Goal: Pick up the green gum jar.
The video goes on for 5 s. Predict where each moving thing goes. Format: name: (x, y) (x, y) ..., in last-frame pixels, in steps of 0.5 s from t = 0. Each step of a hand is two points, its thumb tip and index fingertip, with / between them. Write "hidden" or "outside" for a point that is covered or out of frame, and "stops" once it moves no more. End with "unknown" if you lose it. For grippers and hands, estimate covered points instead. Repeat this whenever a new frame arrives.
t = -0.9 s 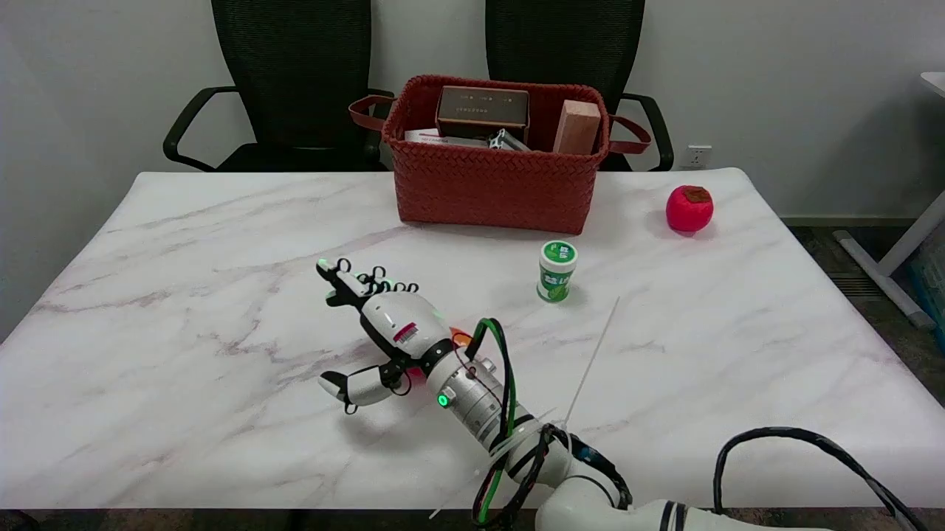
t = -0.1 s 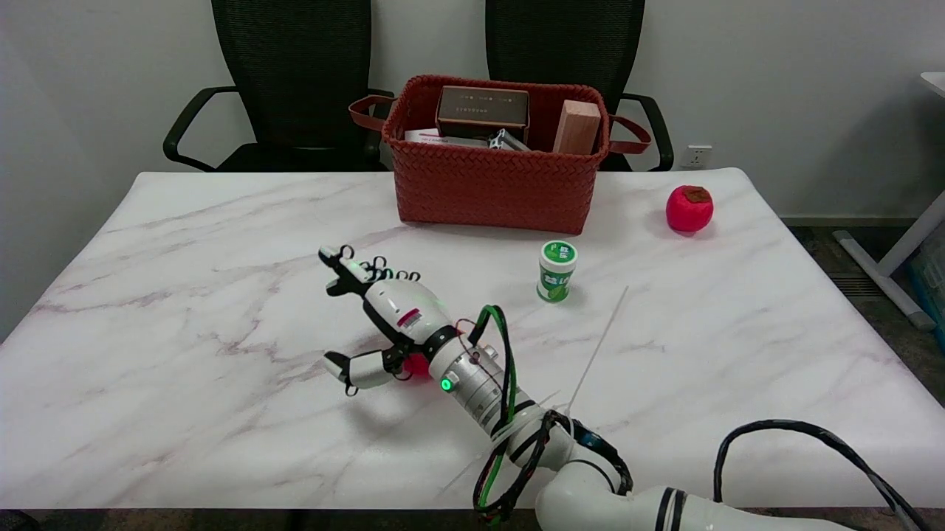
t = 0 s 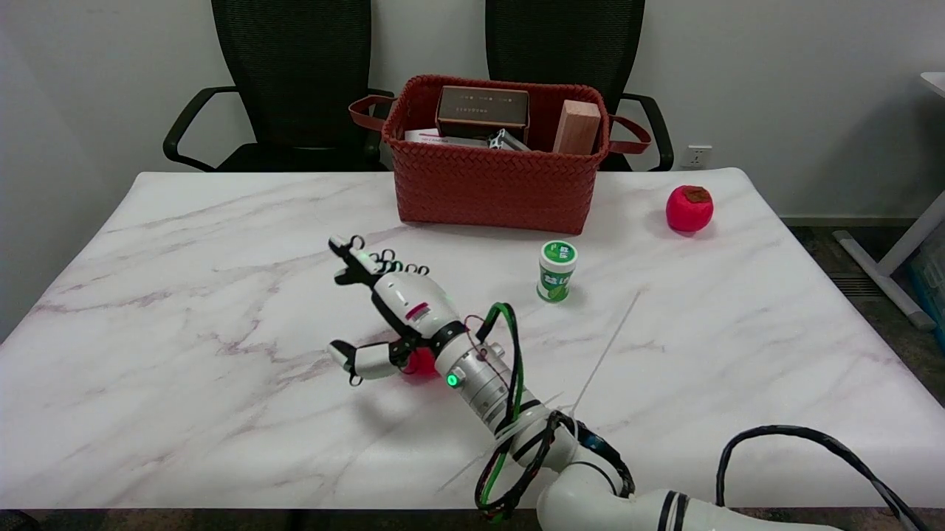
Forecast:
five-fingered robot hand: (332, 345)/(332, 242) (380, 301)/(402, 199) (434, 271)/(471, 180) (471, 253)/(547, 164) (492, 247)/(598, 165) (505, 245)/(606, 180) (514, 251)/(607, 194) (521, 255)/(601, 203) (523, 257)/(596, 208) (524, 259)/(592, 212) (524, 261)/(587, 216)

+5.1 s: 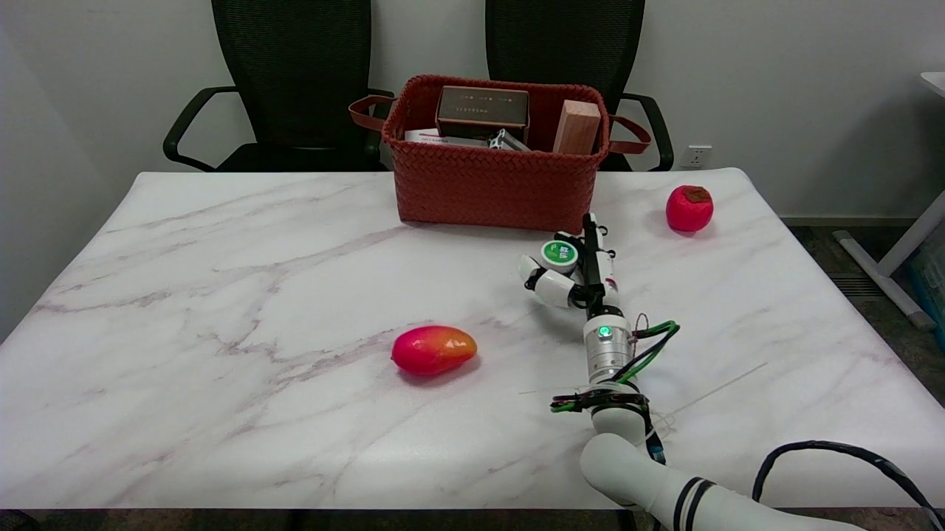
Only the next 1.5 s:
five-fingered robot hand: (524, 261)/(586, 217) (534, 248)/(551, 236) (534, 242)/(557, 246) (532, 227)/(555, 232)

